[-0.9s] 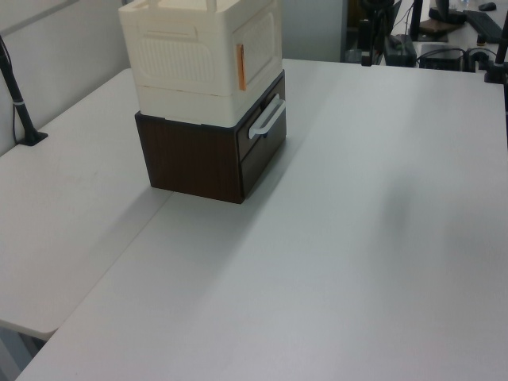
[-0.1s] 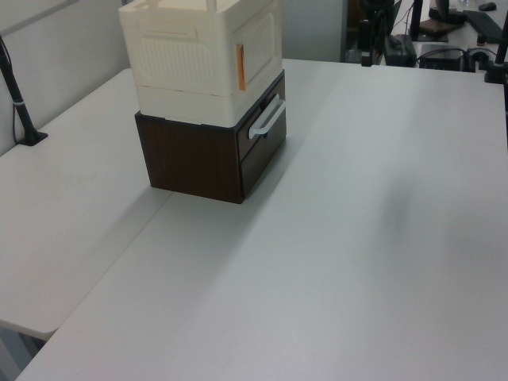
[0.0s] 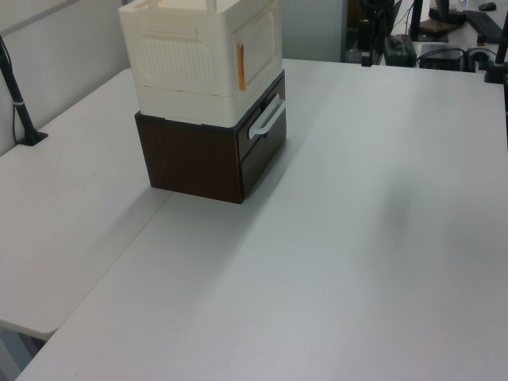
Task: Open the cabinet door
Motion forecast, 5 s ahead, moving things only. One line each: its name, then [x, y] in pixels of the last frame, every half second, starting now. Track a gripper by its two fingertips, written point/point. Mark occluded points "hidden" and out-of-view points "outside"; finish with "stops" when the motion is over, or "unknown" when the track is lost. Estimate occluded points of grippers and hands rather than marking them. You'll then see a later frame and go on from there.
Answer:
cream cabinet door with orange handle: [256, 48] [256, 48] [256, 48] [256, 48] [256, 48] [256, 48] [256, 48] [256, 48] [259, 49] [276, 50] [296, 48]
gripper: [379, 51]/[367, 67] [371, 51]/[359, 67] [329, 55]/[318, 71] [295, 46]/[280, 60] [263, 46]/[248, 60] [256, 50]/[242, 66] [248, 48]/[237, 62] [244, 55]/[239, 62] [244, 59]/[242, 62] [284, 57]/[278, 65] [340, 15]/[328, 34]

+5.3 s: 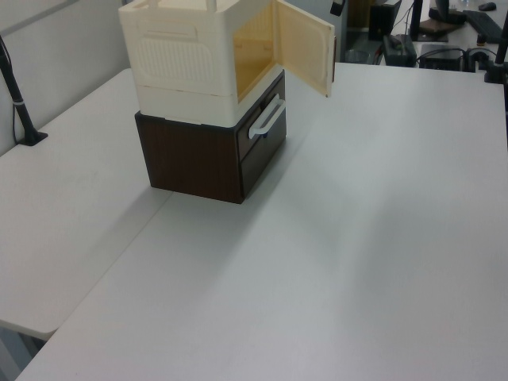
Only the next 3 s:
cream cabinet door with orange handle: [304, 46] [309, 44] [317, 41] [324, 33] [328, 26] [329, 29] [329, 30]
gripper: outside/[335, 15] [331, 8]/[321, 23] [322, 36]/[312, 53] [344, 35]/[334, 52] [350, 53]/[340, 70] [359, 55]/[349, 72] [360, 54]/[350, 71]

